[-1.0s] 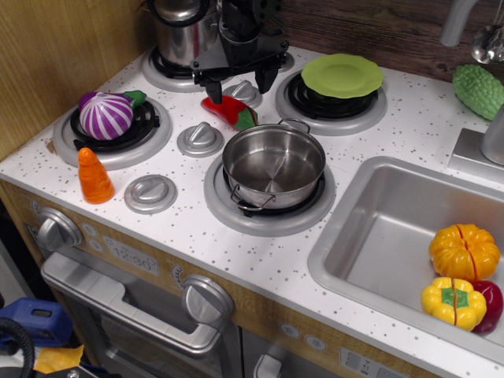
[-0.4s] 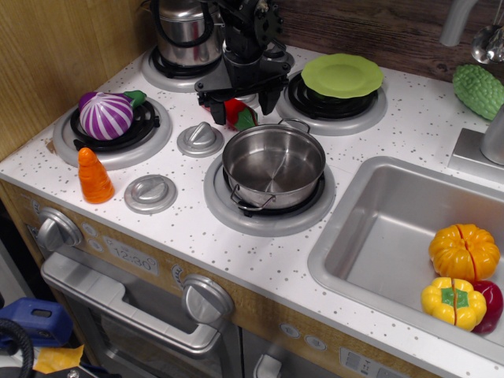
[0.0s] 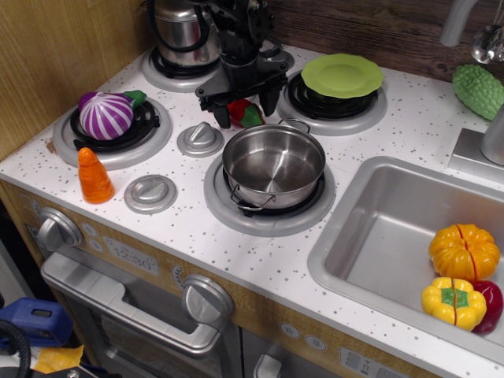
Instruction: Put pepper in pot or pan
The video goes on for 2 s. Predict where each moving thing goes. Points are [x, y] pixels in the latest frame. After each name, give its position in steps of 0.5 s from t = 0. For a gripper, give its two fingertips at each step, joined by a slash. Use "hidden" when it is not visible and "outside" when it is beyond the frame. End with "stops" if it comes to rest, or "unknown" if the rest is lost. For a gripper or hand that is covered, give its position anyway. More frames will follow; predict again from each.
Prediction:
red chili pepper: [235, 109] [233, 99] [229, 87] [239, 94] [249, 102]
black robot gripper: [224, 128]/[269, 115] [233, 129]/[259, 121] [228, 117]/[256, 110] [245, 131]/[271, 121] [261, 144]/[287, 132]

